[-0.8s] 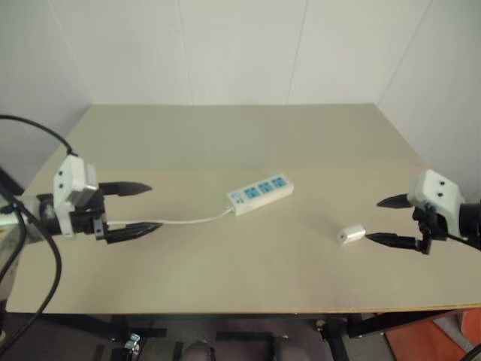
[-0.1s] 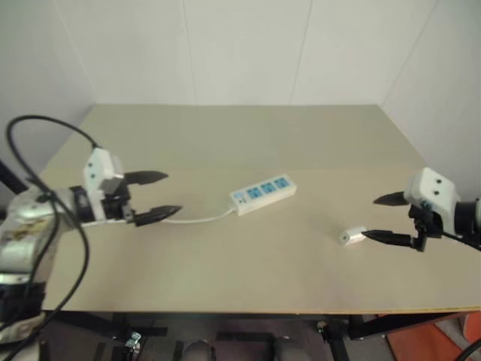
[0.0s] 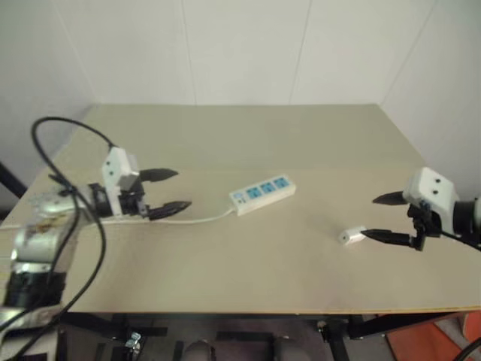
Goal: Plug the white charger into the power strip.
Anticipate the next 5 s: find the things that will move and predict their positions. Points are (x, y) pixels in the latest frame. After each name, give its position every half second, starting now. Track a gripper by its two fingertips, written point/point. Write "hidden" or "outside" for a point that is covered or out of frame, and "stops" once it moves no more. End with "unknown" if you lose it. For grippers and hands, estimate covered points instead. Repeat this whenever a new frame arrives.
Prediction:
white power strip: (262, 195) (262, 195) (262, 195) (266, 210) (271, 226) (275, 239) (276, 243) (279, 245) (281, 247) stops
white charger: (352, 235) (352, 235) (352, 235) (352, 235) (352, 235) (352, 235) (352, 235) (353, 236) (353, 237) (352, 235) (318, 211)
left gripper: (179, 173)/(192, 203) (226, 177)/(240, 201) (238, 190)/(250, 210) (241, 201)/(250, 224) (244, 213)/(250, 239) (247, 224)/(251, 252) (248, 228)/(252, 256) (251, 229)/(254, 257) (253, 229)/(256, 258) stops
right gripper: (372, 201)/(360, 232) (368, 195)/(356, 226) (367, 194)/(354, 225) (362, 195)/(350, 227) (356, 196)/(345, 228) (352, 202)/(346, 235) (343, 212)/(346, 244) (337, 218)/(345, 248) (337, 222)/(343, 249) (339, 227)/(342, 245) (305, 205)/(306, 218)

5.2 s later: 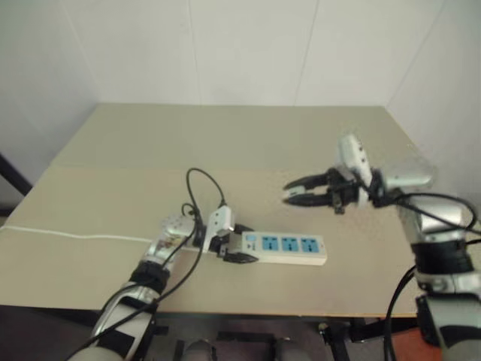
white power strip: (284, 248) (280, 247) (277, 247) (277, 247) (276, 249) (275, 250) (273, 250) stops
white charger: (295, 196) (257, 214) (256, 224) (256, 228) (257, 230) (257, 232) (258, 233) stops
left gripper: (256, 231)/(259, 259) (251, 230)/(256, 259) (248, 231)/(253, 259) (247, 231)/(252, 259) (247, 232)/(251, 261) (247, 233)/(251, 262) (246, 234)/(250, 262) (244, 234)/(249, 262) (243, 235)/(247, 262) stops
right gripper: (283, 188)/(282, 201) (247, 200)/(243, 211) (247, 211)/(243, 222) (247, 215)/(244, 226) (248, 216)/(245, 228) (249, 219)/(245, 231) (250, 220)/(247, 232) (252, 222)/(250, 234) (252, 223)/(249, 235) (248, 224)/(247, 237) (255, 225)/(251, 243)

